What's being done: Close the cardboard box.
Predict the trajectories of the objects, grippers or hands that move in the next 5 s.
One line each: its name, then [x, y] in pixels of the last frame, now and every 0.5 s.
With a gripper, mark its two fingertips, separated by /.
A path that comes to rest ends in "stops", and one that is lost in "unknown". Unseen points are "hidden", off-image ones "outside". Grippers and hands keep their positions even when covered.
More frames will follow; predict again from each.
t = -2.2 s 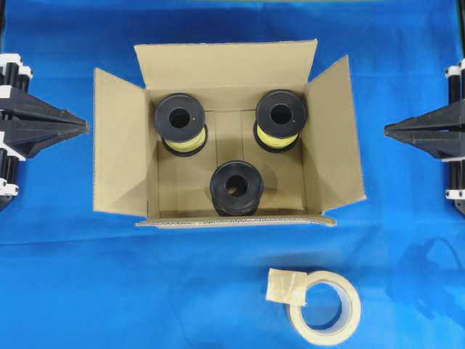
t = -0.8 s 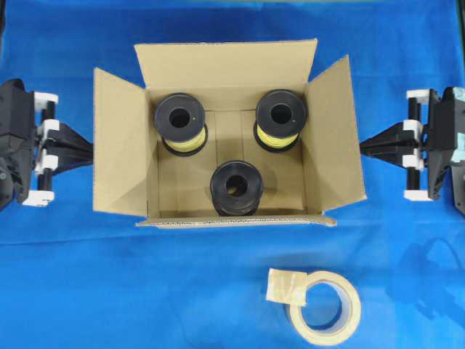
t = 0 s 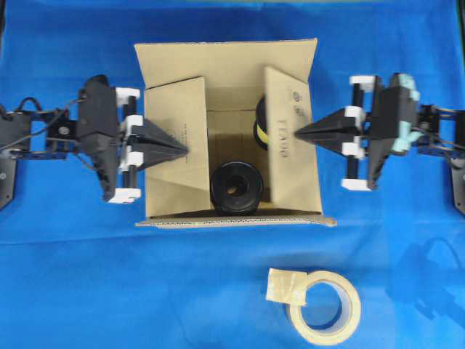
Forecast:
cardboard box: [232, 134] [232, 133] [232, 133] [232, 129] [232, 122] stops
robot's left gripper: [186, 150]/[186, 154] [205, 155]/[205, 158] [221, 138]/[221, 141] [256, 98]/[256, 101] [253, 84]/[254, 87] [255, 87]/[255, 89] [255, 87]/[255, 89] [254, 87]/[255, 90] [255, 89]/[255, 92] stops
robot's right gripper: [297, 137]/[297, 132] [266, 141]/[267, 136] [266, 142]/[267, 137] [266, 142]/[267, 137] [266, 143]/[267, 137] [266, 145]/[267, 140] [272, 140]/[272, 135] [310, 186]/[308, 179] [321, 275]/[318, 268] [312, 246]/[310, 239] [305, 177]/[305, 171]

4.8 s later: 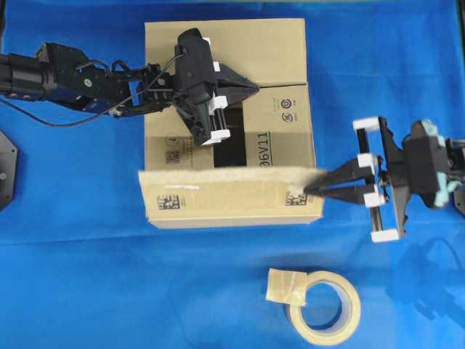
cardboard box: [231, 124] [232, 124] [231, 123] [231, 122] [231, 122] [231, 122] [231, 124] [230, 134] [231, 148] [232, 152] [232, 155]
robot's left gripper: [256, 92]/[256, 95] [255, 92]/[256, 95] [255, 92]/[256, 94] [249, 63]/[250, 66] outside outside [222, 6]/[223, 9] [219, 27]/[220, 30] [200, 77]/[201, 80] [189, 116]/[190, 118] [181, 134]/[182, 136]
robot's right gripper: [309, 194]/[309, 188] [300, 173]/[300, 167] [296, 172]/[297, 166] [295, 171]/[295, 165] [295, 170]/[295, 165] [294, 169]/[295, 164] [294, 168]/[294, 163] [293, 166]/[294, 161] [294, 166]/[294, 160] [293, 164]/[294, 158] [291, 153]/[292, 148]

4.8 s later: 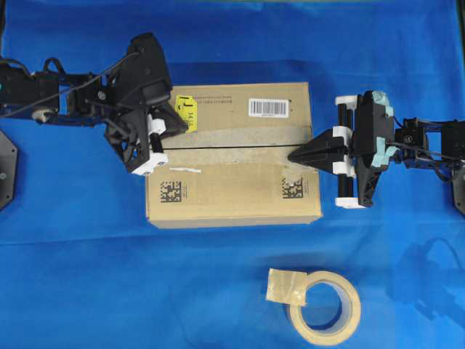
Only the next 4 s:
robot's left gripper: [184, 129]/[185, 131] [181, 133]/[182, 136] [180, 140]/[180, 142] [163, 142]/[163, 145] [157, 148]/[157, 151] [166, 151]/[167, 154] stops
robot's right gripper: [292, 159]/[292, 154] [292, 149]/[292, 144] [291, 146]/[292, 141] stops

